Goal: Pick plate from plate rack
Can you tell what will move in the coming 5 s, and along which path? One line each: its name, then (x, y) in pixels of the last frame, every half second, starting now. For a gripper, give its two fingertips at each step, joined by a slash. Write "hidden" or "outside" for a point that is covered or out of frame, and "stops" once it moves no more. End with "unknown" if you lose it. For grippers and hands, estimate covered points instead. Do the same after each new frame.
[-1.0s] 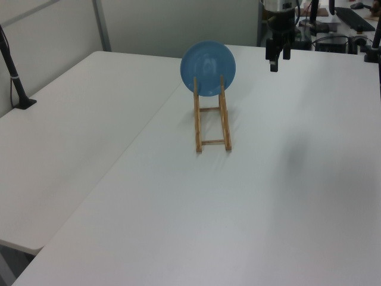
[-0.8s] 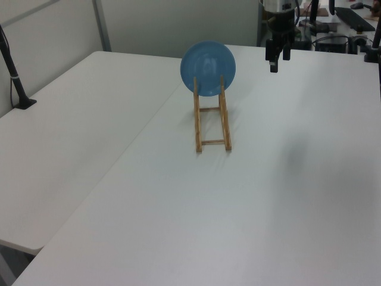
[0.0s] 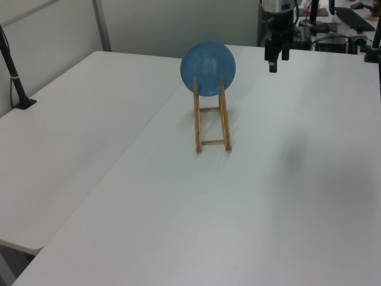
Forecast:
blue plate: (208, 69) (208, 69) (208, 69) (208, 69) (208, 69) (208, 69) (208, 68) (204, 55) (201, 30) (231, 39) (286, 88)
gripper: (285, 60)/(274, 71) (282, 57)/(274, 68) (267, 42)/(257, 52) (247, 28)/(239, 40) (228, 38)/(222, 50) (222, 40)/(217, 49) (219, 44)/(217, 48) (217, 34)/(217, 35) (221, 13)/(220, 14) (252, 27)/(251, 28) (292, 74)/(291, 74)

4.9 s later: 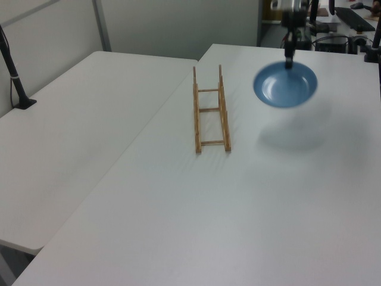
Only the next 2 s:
blue plate: (285, 85) (294, 115) (296, 120) stops
gripper: (289, 69)/(289, 69) (294, 98)/(294, 98) (297, 100)/(297, 104) (291, 75)/(287, 85) (293, 46)/(285, 57)

